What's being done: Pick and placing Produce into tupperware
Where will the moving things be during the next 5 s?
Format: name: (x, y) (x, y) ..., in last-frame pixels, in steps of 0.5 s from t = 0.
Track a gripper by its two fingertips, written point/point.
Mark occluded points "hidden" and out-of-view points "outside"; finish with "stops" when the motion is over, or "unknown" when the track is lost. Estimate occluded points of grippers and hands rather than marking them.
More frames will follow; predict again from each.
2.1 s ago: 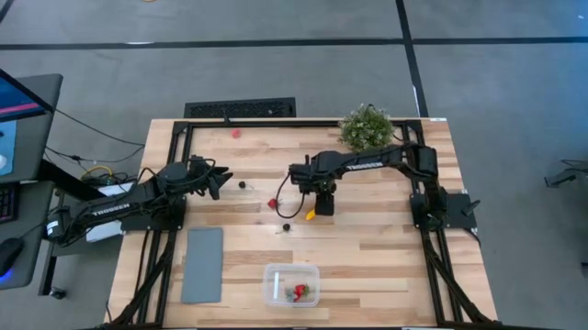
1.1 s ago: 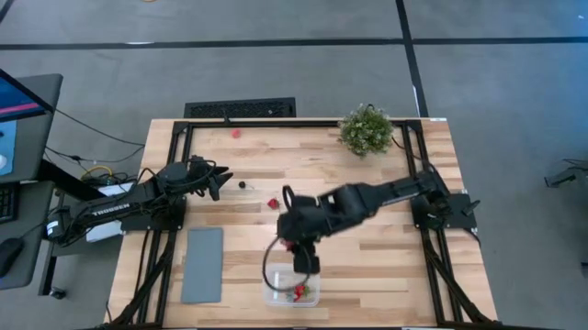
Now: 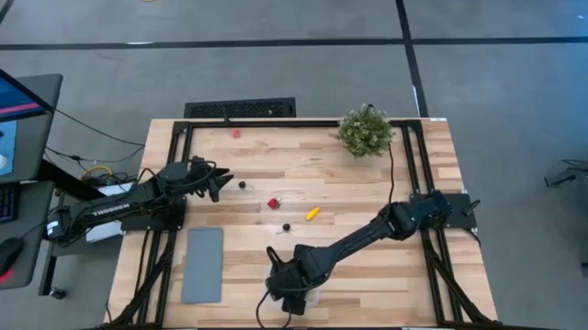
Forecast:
robot's right gripper: (293, 289)/(295, 276) (292, 293)/(295, 279) (300, 276)/(302, 260) (304, 228)/(305, 213) (314, 215)/(309, 202) (313, 218)/(308, 205) (313, 218)/(310, 205) (318, 219)/(315, 207) (311, 221)/(308, 209) stops

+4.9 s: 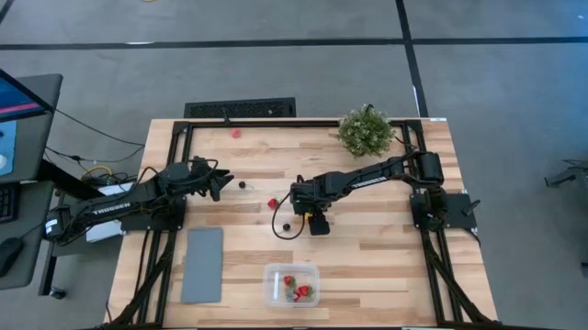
small yellow toy banana: (311, 214) (311, 214) (311, 214) (311, 214) (309, 214) (302, 230) (294, 250) hidden hidden hidden hidden
clear plastic tupperware: (291, 285) (291, 285) (291, 285) (291, 285) (291, 285) (291, 285) (291, 285) (291, 285) (291, 285) (299, 285) (312, 284)
red strawberry: (305, 291) (305, 291) (305, 291) (305, 291) (305, 291) (305, 291) (305, 291) hidden hidden hidden (327, 286)
robot's right gripper: (311, 222)/(309, 209) (311, 222)/(310, 210) (311, 217)/(311, 214) (311, 216)/(311, 213) (313, 216)/(313, 213) (296, 218)/(296, 214) (290, 250)/(289, 246) (295, 269)/(295, 265) (299, 271)/(300, 267) (301, 278)/(301, 274) (304, 285)/(305, 281)

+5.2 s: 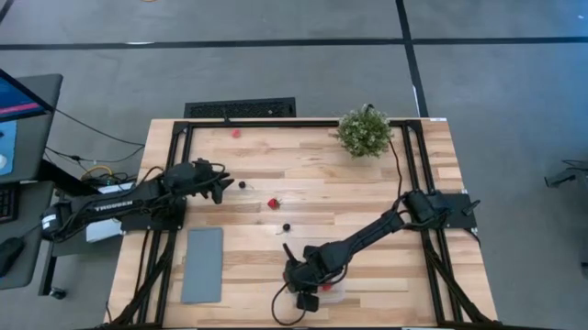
red strawberry: (327, 286) (328, 288) hidden (328, 272) stops
robot's left gripper: (230, 176)/(234, 181) (230, 176)/(234, 181) (230, 176)/(234, 181) (230, 176)/(234, 181) (230, 175)/(234, 180) (229, 173)/(234, 178) (227, 169)/(232, 175) (228, 159)/(236, 167) (231, 156)/(238, 167) (229, 153)/(235, 166) (241, 164)/(245, 178)
robot's right gripper: (303, 287)/(303, 283) (303, 286)/(304, 283) (303, 290)/(304, 279) (307, 284)/(309, 270) (303, 252)/(304, 237) (296, 204)/(296, 190) (281, 167)/(281, 154) (270, 154)/(270, 144) (274, 163)/(272, 154) (303, 176)/(301, 167) (311, 177)/(309, 167)

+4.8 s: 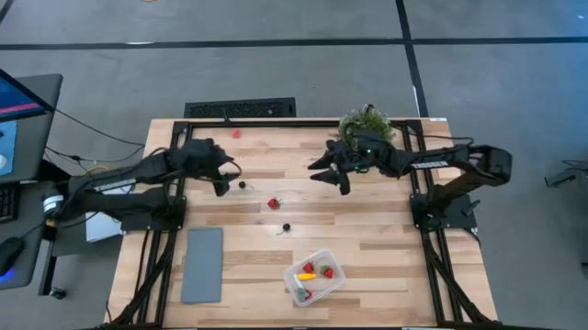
dark cherry: (243, 185) (243, 185) hidden hidden hidden hidden hidden hidden (269, 182) (291, 201) (301, 237)
robot's left gripper: (235, 159)/(240, 173) (244, 172)/(246, 186) (243, 180)/(244, 194) (245, 181)/(246, 194) (244, 180)/(245, 193) (244, 182)/(245, 190) (245, 183)/(245, 188) (248, 183)/(249, 188) (272, 180)/(272, 185) (295, 197)/(293, 204) (306, 234)/(303, 241)

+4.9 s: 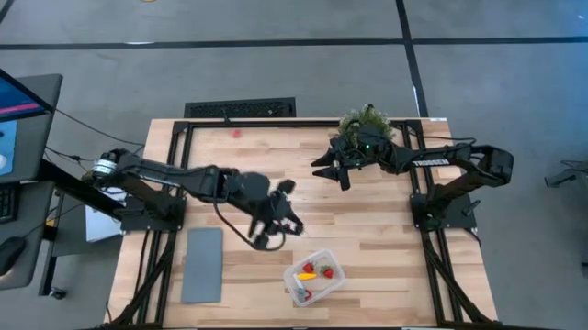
dark cherry: (299, 229) (309, 263) (308, 269) hidden hidden (304, 286) stops
robot's left gripper: (303, 225)/(301, 232) (314, 261)/(311, 267) (312, 272)/(310, 278) (305, 276)/(303, 281) (305, 274)/(304, 280) (305, 273)/(303, 280) (308, 253)/(306, 262) (291, 235)/(290, 243) (291, 217)/(291, 225) (287, 206)/(287, 217) (288, 211)/(288, 222)
robot's right gripper: (313, 173)/(311, 164) (314, 179)/(313, 171) (314, 186)/(313, 178) (314, 188)/(313, 180) (314, 188)/(313, 180) (314, 188)/(313, 180) (315, 188)/(314, 180) (315, 189)/(314, 180) (315, 181)/(315, 173) (316, 176)/(317, 168) (316, 176)/(316, 168)

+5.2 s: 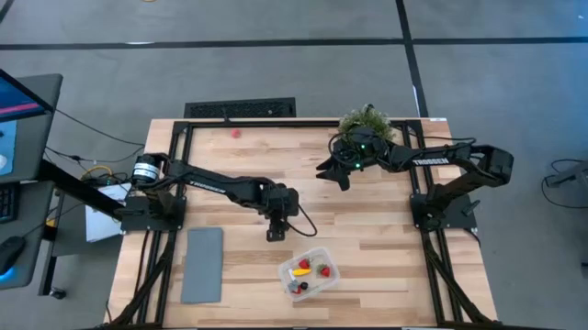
dark cherry: (287, 227) hidden hidden hidden hidden hidden (303, 236) (301, 258) (299, 268) (297, 272) (295, 277)
robot's left gripper: (288, 213)/(288, 225) (291, 219)/(291, 230) (289, 222)/(290, 233) (288, 223)/(289, 232) (288, 224)/(289, 229) (291, 224)/(291, 229) (302, 226)/(302, 231) (304, 258)/(303, 265) (300, 270)/(299, 276) (295, 270)/(295, 276) (294, 270)/(293, 276)
robot's right gripper: (316, 176)/(316, 168) (316, 177)/(317, 169) (316, 179)/(316, 171) (316, 179)/(316, 171) (316, 179)/(316, 171) (317, 180)/(317, 172) (318, 181)/(318, 174) (318, 182)/(319, 175) (316, 188)/(317, 181) stops

